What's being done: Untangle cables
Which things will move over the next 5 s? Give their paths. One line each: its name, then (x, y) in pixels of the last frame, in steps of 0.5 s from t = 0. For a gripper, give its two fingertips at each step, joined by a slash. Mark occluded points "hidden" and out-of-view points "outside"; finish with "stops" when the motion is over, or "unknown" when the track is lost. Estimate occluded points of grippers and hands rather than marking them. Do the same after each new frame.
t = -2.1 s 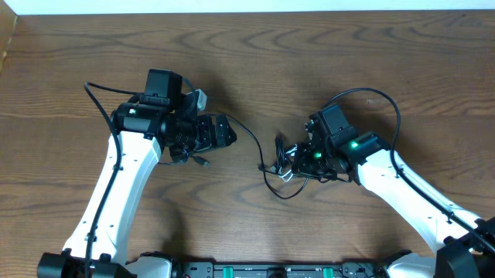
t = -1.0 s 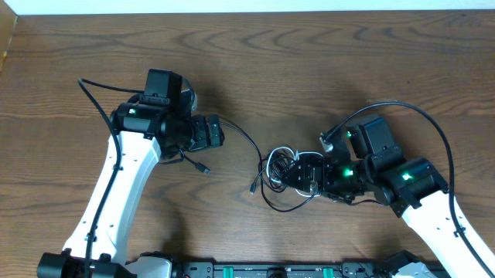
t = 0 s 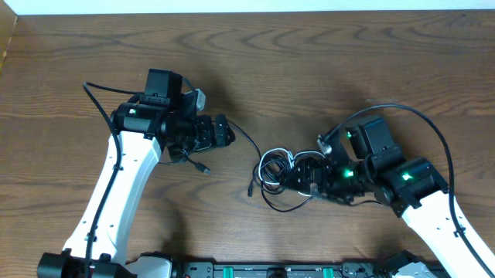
robot's left gripper: (201, 146)/(234, 137) (210, 147)/(242, 138) (223, 151)/(253, 145) (225, 164)/(259, 159) (214, 152)/(249, 149) (181, 133)/(216, 120) (162, 139)/(195, 120) (162, 140)/(195, 121) (162, 140)/(195, 121) (205, 136)/(236, 128) (228, 162)/(256, 157)
robot's right gripper: (280, 180)/(307, 189) (286, 160)/(316, 168) (300, 150)/(333, 160) (299, 160)/(333, 173) stops

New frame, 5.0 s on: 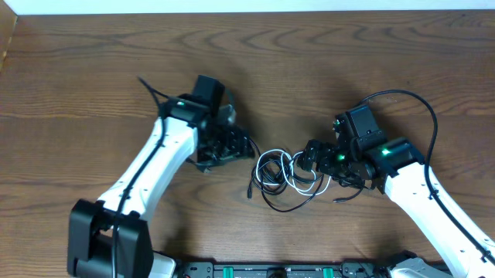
coiled black cable: (275, 174) (275, 174) (275, 174) (278, 170) (293, 144) (243, 115) (239, 118) (244, 120) (260, 122) (263, 113) (239, 103)
coiled white cable: (290, 172) (290, 172) (292, 171) (294, 166) (305, 136) (247, 105) (243, 107) (246, 111) (260, 116) (267, 105) (239, 97)
robot's left gripper: (228, 162)/(256, 157) (245, 175)/(274, 175) (253, 174)/(280, 174) (264, 171)/(265, 171) (277, 141)/(278, 141) (222, 118)/(224, 118) (206, 121)/(208, 121) (220, 122)/(221, 122) (234, 127)/(235, 127) (251, 104)/(252, 104) (230, 100)/(231, 100)
robot's right gripper: (299, 161)/(332, 174) (295, 149)/(327, 163) (302, 167)/(333, 183) (307, 182)/(337, 191) (318, 184)/(318, 184) (343, 193)/(345, 194) (304, 165)/(334, 180) (293, 164)/(321, 175) stops

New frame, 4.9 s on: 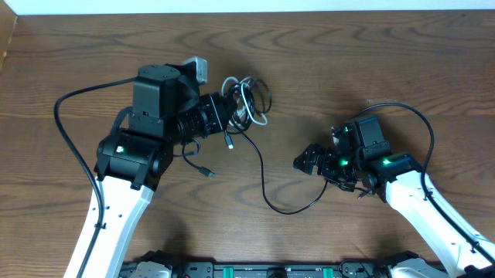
coiled black cable: (243, 107) (222, 90) (199, 88) (214, 96) (244, 111) (249, 129) (239, 148) (231, 164) stops
coiled white cable: (243, 100) (221, 83) (200, 84) (213, 92) (243, 109) (250, 126) (244, 143) (238, 157) stops
robot's left gripper: (233, 103)/(234, 102) (212, 91)/(214, 91) (199, 93)/(200, 92) (207, 97)/(208, 97) (219, 116)/(220, 116) (256, 119)/(257, 119) (238, 128)/(256, 127) (234, 121)/(261, 122) (222, 115)/(252, 116) (219, 112)/(249, 113) (218, 112)/(248, 113)
robot's right gripper: (295, 162)/(323, 176) (295, 162)/(323, 176) (295, 162)/(323, 176) (295, 162)/(323, 176) (295, 162)/(323, 176) (295, 162)/(323, 176) (301, 138)/(329, 151) (293, 151)/(319, 167) (297, 151)/(324, 167) stops

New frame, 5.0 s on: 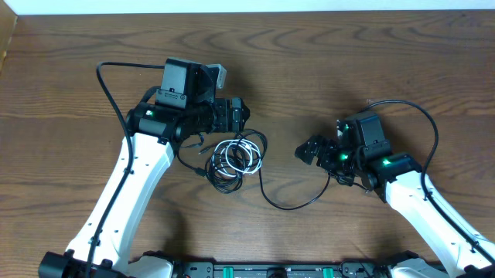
robot's left gripper: (218, 112)/(248, 113) (218, 112)/(248, 113) (218, 112)/(248, 113) (218, 112)/(248, 113) (218, 112)/(248, 113) (217, 112)/(247, 113) (208, 111)/(239, 109) (208, 111)/(239, 109) (201, 111)/(233, 109) (194, 111)/(226, 108) (194, 112)/(226, 109)

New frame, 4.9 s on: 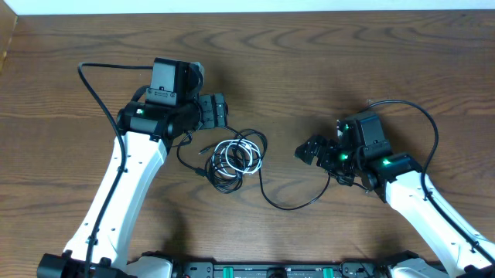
robot's left gripper: (194, 111)/(226, 108) (203, 124)/(235, 122) stops
robot's right gripper: (297, 151)/(324, 167) (283, 154)/(305, 165) (291, 171)/(313, 176) (304, 171)/(328, 170) (307, 168)/(332, 170) (310, 159)/(336, 162) (311, 157)/(337, 161) (315, 165)/(345, 167) (321, 167)/(355, 169) (323, 168)/(359, 167) (319, 172)/(351, 175)

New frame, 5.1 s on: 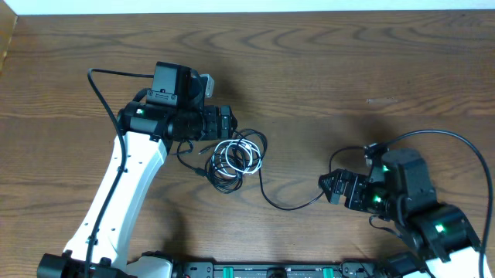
long black USB cable: (261, 167) (261, 167) (261, 167) (286, 145) (302, 140) (318, 135) (333, 130) (329, 129) (326, 128) (323, 128) (316, 130)
robot's left gripper: (205, 125)/(236, 124) (206, 132)/(236, 128) (204, 144)/(235, 138) (214, 161)/(242, 158) (216, 157)/(244, 155) (217, 158)/(244, 155) (238, 155)/(263, 152) (273, 137)/(289, 149) (297, 92)/(312, 117) (323, 89)/(342, 116) (330, 81)/(342, 97)
robot's right gripper: (320, 180)/(353, 187) (305, 182)/(331, 198) (311, 180)/(311, 180) (305, 112)/(305, 112) (337, 22)/(337, 22) outside (343, 26)/(343, 26) (339, 24)/(339, 24) (334, 31)/(334, 31) (329, 32)/(329, 32) (320, 37)/(320, 37)

